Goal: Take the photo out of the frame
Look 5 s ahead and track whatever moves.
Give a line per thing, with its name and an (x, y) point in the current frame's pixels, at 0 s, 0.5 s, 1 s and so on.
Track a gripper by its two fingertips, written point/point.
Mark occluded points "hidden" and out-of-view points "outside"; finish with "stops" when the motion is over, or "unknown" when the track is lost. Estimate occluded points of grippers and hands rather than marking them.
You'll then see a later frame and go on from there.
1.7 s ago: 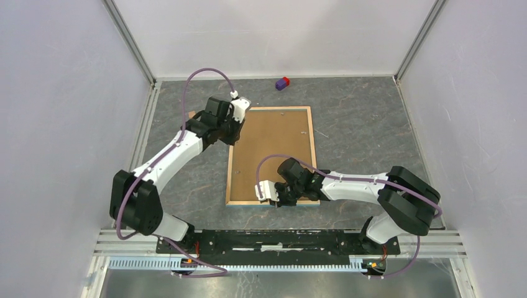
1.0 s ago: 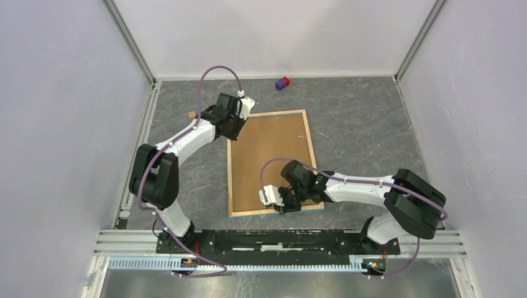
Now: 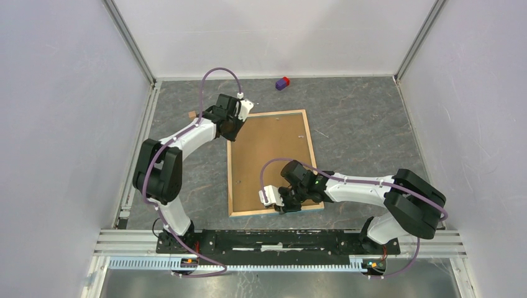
robot's left gripper: (232, 134)/(235, 136) (233, 134)/(236, 136) (238, 130)/(241, 132) (233, 127)/(236, 128) (229, 130)/(233, 130) (229, 135)/(233, 135) (231, 133)/(235, 134) (233, 133)/(237, 134) (240, 135)/(243, 137) (242, 131)/(244, 133) (243, 127)/(245, 129)
robot's right gripper: (279, 213)/(278, 210) (279, 213)/(278, 210) (279, 213)/(278, 210) (279, 213)/(278, 210) (279, 213)/(278, 210) (279, 213)/(278, 210) (279, 213)/(278, 210) (279, 213)/(278, 210) (278, 215)/(277, 212) (279, 218)/(277, 210) (268, 157)/(269, 139)

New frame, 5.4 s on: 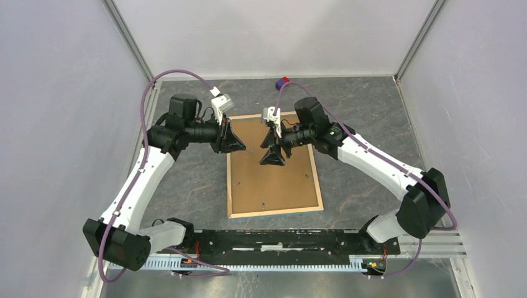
orange-handled screwdriver: (241, 147) (242, 155) (243, 158) (243, 161) (244, 161) (258, 148) (311, 131) (354, 131) (363, 136) stops
robot's left gripper: (244, 144)/(246, 147) (245, 153)/(247, 155) (245, 156)/(247, 158) (247, 159)/(249, 161) (248, 160)/(250, 162) (244, 152)/(254, 162) (222, 133)/(240, 138) (214, 132)/(234, 136) (213, 137)/(233, 140) (212, 138)/(232, 140) (217, 140)/(236, 144)
robot's right gripper: (259, 162)/(260, 147) (251, 174)/(250, 167) (256, 162)/(256, 153) (254, 171)/(254, 160) (249, 172)/(249, 169) (254, 163)/(254, 163) (315, 139)/(315, 139) (360, 149)/(360, 149) (369, 151)/(369, 151) (370, 148)/(373, 147) (364, 147)/(373, 143)

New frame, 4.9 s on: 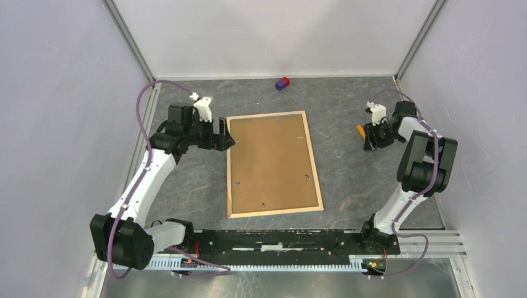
robot's left gripper: (215, 139)/(234, 142) (255, 165)/(266, 184) (291, 198)/(292, 217) (296, 206)/(297, 218) (296, 212)/(296, 212) (293, 210)/(293, 210) (293, 211)/(293, 211) (293, 210)/(293, 210) (296, 187)/(301, 211) (289, 173)/(297, 197) (267, 137)/(280, 159)
robot's right gripper: (365, 148)/(373, 145) (357, 130)/(369, 122) (349, 130)/(366, 117) (339, 149)/(352, 142) (328, 165)/(336, 164) (315, 170)/(320, 172) (302, 165)/(306, 169) (298, 165)/(299, 167) (298, 169)/(299, 171) (299, 170)/(300, 172) (303, 164)/(304, 165)

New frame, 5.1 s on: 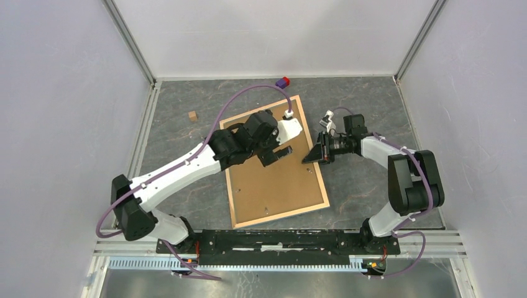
blue wooden picture frame: (270, 161) (274, 146) (279, 133) (283, 115) (283, 100) (280, 109) (279, 134) (282, 149) (279, 158) (279, 162) (279, 162)
brown backing board: (270, 161) (274, 146) (279, 133) (283, 115) (283, 100) hidden hidden hidden hidden hidden hidden
hot-air balloon photo: hidden hidden hidden hidden hidden hidden hidden (282, 149) (279, 158) (279, 162) (279, 162)
robot's left gripper: (261, 129)/(275, 151) (246, 110)/(260, 134) (233, 110)/(248, 133) (214, 115)/(234, 131) (197, 116)/(220, 124) (166, 106)/(192, 108) (163, 107)/(187, 106) (168, 114)/(191, 111) (172, 126)/(194, 123) (174, 129)/(195, 126) (186, 137)/(205, 141)
robot's right gripper: (303, 161)/(305, 162) (308, 144)/(310, 144) (315, 130)/(318, 130) (321, 116)/(324, 114) (318, 102)/(322, 98) (309, 103)/(312, 97) (293, 143)/(294, 138) (284, 170)/(284, 165) (277, 186)/(276, 181) (274, 207)/(269, 189) (266, 173)/(268, 149)

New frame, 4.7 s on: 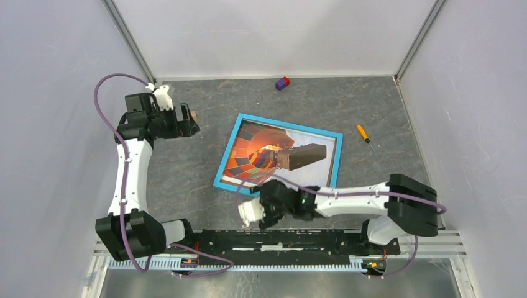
blue wooden picture frame: (279, 162) (279, 162) (279, 162) (282, 160) (284, 158) (274, 160) (268, 160) (269, 165) (269, 164) (264, 158) (265, 157)
hot-air balloon photo: (279, 162) (279, 162) (279, 162) (281, 160) (283, 158) (274, 160) (269, 161) (269, 166) (269, 165) (267, 158) (268, 157)
robot's left gripper: (178, 130)/(199, 128) (206, 155)/(222, 168) (225, 179)/(232, 201) (231, 172)/(237, 194) (222, 157)/(231, 177) (211, 143)/(223, 161) (210, 133)/(223, 149) (209, 141)/(226, 152) (216, 158)/(232, 163) (222, 165)/(236, 167) (215, 163)/(227, 164)
robot's right gripper: (268, 210)/(262, 187) (285, 148)/(292, 128) (306, 135)/(315, 119) (311, 139)/(318, 127) (314, 148)/(321, 136) (313, 175)/(319, 164) (306, 191)/(310, 183) (310, 187)/(316, 180) (306, 166)/(314, 161) (298, 151)/(306, 145) (306, 153)/(317, 146)

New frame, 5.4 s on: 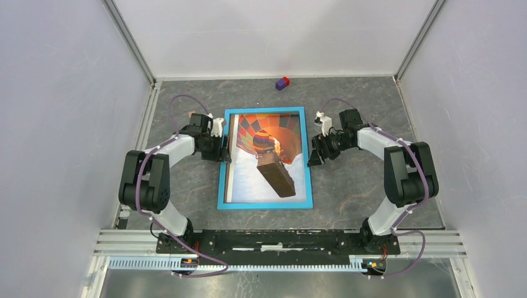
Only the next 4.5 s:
blue wooden picture frame: (265, 157) (267, 157) (263, 157) (258, 157) (254, 156) stops
robot's left gripper: (219, 160)/(231, 161) (225, 156)/(231, 157) (225, 156)/(229, 156) (218, 157)/(221, 156) (212, 157)/(216, 155) (208, 155)/(216, 151) stops
robot's right gripper: (308, 164)/(318, 158) (303, 167)/(311, 162) (306, 166)/(315, 160) (308, 167)/(316, 161) (309, 168)/(316, 164) (311, 154)/(316, 152) (308, 149)/(312, 148) stops

